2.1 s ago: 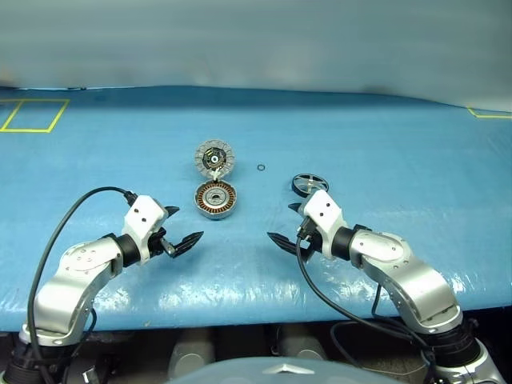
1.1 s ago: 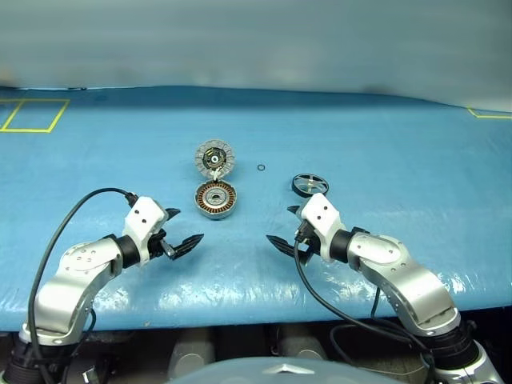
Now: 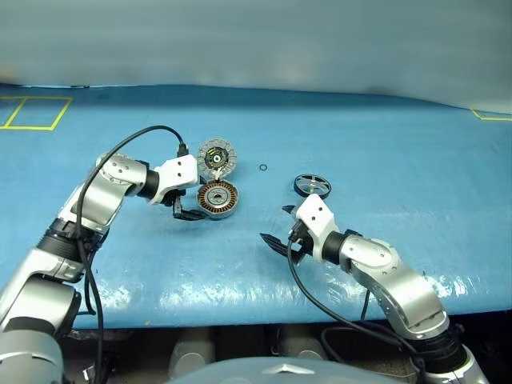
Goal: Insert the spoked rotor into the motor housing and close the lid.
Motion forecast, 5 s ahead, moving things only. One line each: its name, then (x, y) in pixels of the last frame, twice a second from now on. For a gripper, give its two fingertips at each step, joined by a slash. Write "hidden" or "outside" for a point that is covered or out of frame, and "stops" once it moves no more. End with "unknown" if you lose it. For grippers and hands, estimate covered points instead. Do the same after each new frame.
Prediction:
motor housing with copper coils: (216, 199) (216, 199) (216, 199) (216, 199) (216, 199) (218, 202) (225, 213) (227, 219) stops
round grey motor lid: (217, 158) (217, 158) (217, 158) (217, 158) (216, 158) (218, 160) (225, 170) (228, 175) stops
left gripper: (207, 183)/(209, 215) (212, 186)/(209, 220) (215, 191)/(209, 226) (219, 196)/(210, 229) (219, 197)/(211, 221) (220, 199)/(213, 220) (227, 211)/(219, 232) (230, 211)/(222, 239) (231, 203)/(223, 240) (221, 214)/(232, 253) (208, 221)/(230, 251)
right gripper: (259, 234)/(282, 208) (259, 235)/(282, 211) (258, 237)/(282, 213) (258, 238)/(282, 214) (258, 238)/(282, 214) (256, 238)/(280, 214) (253, 239)/(276, 215) (252, 239)/(275, 215) (252, 236)/(276, 212) (265, 203)/(289, 178) (256, 182)/(283, 166)

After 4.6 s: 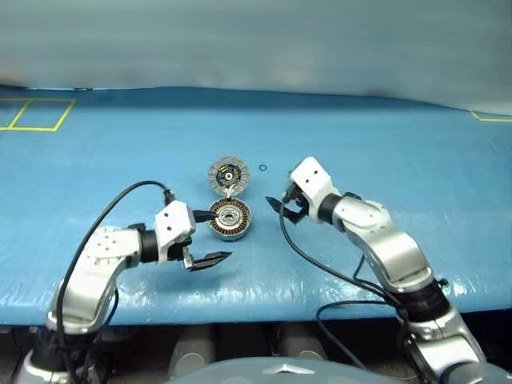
round grey motor lid: (229, 176) (226, 176) (222, 176) (218, 177) (218, 177) (218, 177) (219, 177) (221, 177) (221, 178) (215, 178) (211, 178)
small black ring: (262, 167) (260, 167) (257, 167) (253, 167) (253, 167) (251, 168) (249, 169) stops
left gripper: (219, 215)/(233, 253) (206, 222)/(230, 250) (196, 227)/(226, 248) (193, 227)/(224, 246) (194, 228)/(226, 246) (195, 229)/(226, 247) (195, 230)/(226, 248) (196, 229)/(227, 246) (198, 226)/(229, 245) (197, 226)/(228, 245) (194, 229)/(225, 247)
right gripper: (265, 197)/(289, 172) (255, 180)/(282, 165) (246, 170)/(275, 162) (240, 173)/(270, 164) (239, 172)/(268, 165) (240, 172)/(263, 166) (244, 172)/(256, 169) (251, 177)/(262, 175) (251, 182)/(265, 179) (236, 176)/(259, 170) (234, 171)/(258, 166)

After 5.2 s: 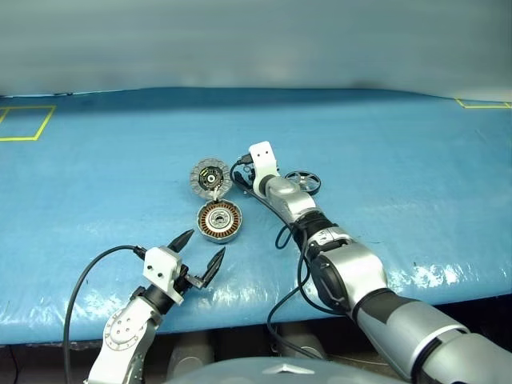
small black ring: (247, 170) (246, 170) (255, 177) (264, 185) (276, 197) (267, 199) (234, 209) (220, 215) (219, 217) (217, 219) (220, 215)
left gripper: (194, 230)/(225, 247) (194, 231)/(225, 248) (196, 230)/(227, 247) (199, 228)/(230, 247) (202, 226)/(232, 246) (202, 223)/(233, 244) (195, 226)/(226, 246) (195, 229)/(225, 248) stops
right gripper: (235, 172)/(257, 167) (242, 170)/(249, 169) (251, 179)/(258, 177) (260, 188)/(267, 185) (273, 200)/(278, 197) (263, 202)/(268, 199) (232, 210)/(236, 207) (219, 216)/(223, 214) (216, 218)/(220, 215) (213, 220)/(218, 217) (218, 216)/(222, 213)

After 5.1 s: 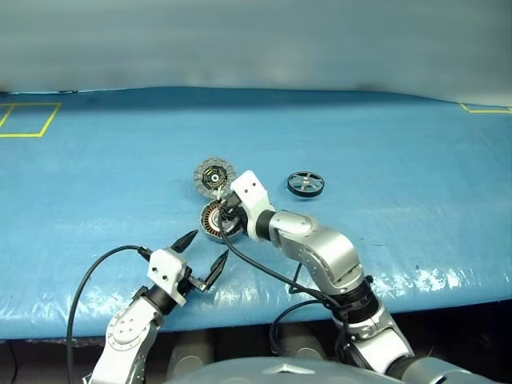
spoked rotor: (305, 184) (305, 184) (305, 184) (305, 184) (305, 184) (305, 184) (305, 184) (306, 186) (307, 187) (296, 188) (249, 197)
right gripper: (219, 217)/(223, 214) (219, 218)/(223, 216) (217, 217)/(224, 213) (235, 206)/(242, 202) (295, 177)/(302, 174) (294, 182)/(305, 177) (298, 188)/(313, 180) (302, 194)/(313, 182) (303, 194)/(312, 183) (294, 194)/(302, 183) (255, 206)/(258, 193)

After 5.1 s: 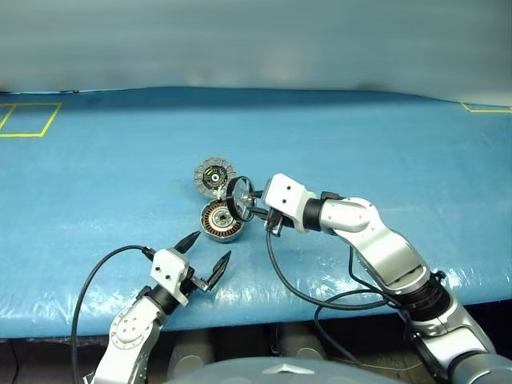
spoked rotor: (240, 199) (229, 207) (226, 212) (226, 211) (229, 211) (228, 212) stops
left gripper: (200, 231)/(231, 250) (199, 232)/(230, 250) (198, 232)/(229, 250) (198, 232)/(228, 250) (199, 232)/(229, 250) (199, 231)/(230, 250) (195, 230)/(227, 248) (176, 222)/(209, 238) (156, 189)/(177, 198) (166, 161)/(168, 164) (196, 159)/(198, 162)
right gripper: (247, 208)/(250, 194) (237, 215)/(238, 201) (233, 217)/(235, 205) (233, 217)/(235, 204) (236, 216)/(238, 203) (234, 219)/(238, 200) (232, 219)/(239, 189) (237, 188)/(240, 185) (250, 219)/(252, 216) (253, 236)/(255, 234) (253, 236)/(256, 233)

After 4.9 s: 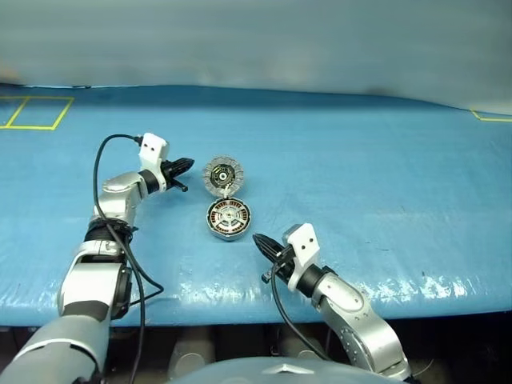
round grey motor lid: (223, 176) (225, 176) (228, 187) (233, 201) (237, 211) (235, 211) stops
left gripper: (192, 159)/(194, 162) (213, 159)/(214, 162) (215, 174)/(216, 177) (218, 190)/(220, 193) (218, 200)/(220, 203) (208, 229)/(211, 230) (218, 232)/(221, 234) stops
right gripper: (253, 236)/(255, 234) (255, 235)/(258, 233) (262, 222)/(266, 220) (271, 204)/(274, 202) (270, 186)/(274, 184) (249, 201)/(253, 198) (247, 210)/(250, 207) (238, 206)/(241, 202) (225, 222)/(244, 192) (223, 222)/(239, 195) (222, 222)/(235, 197)

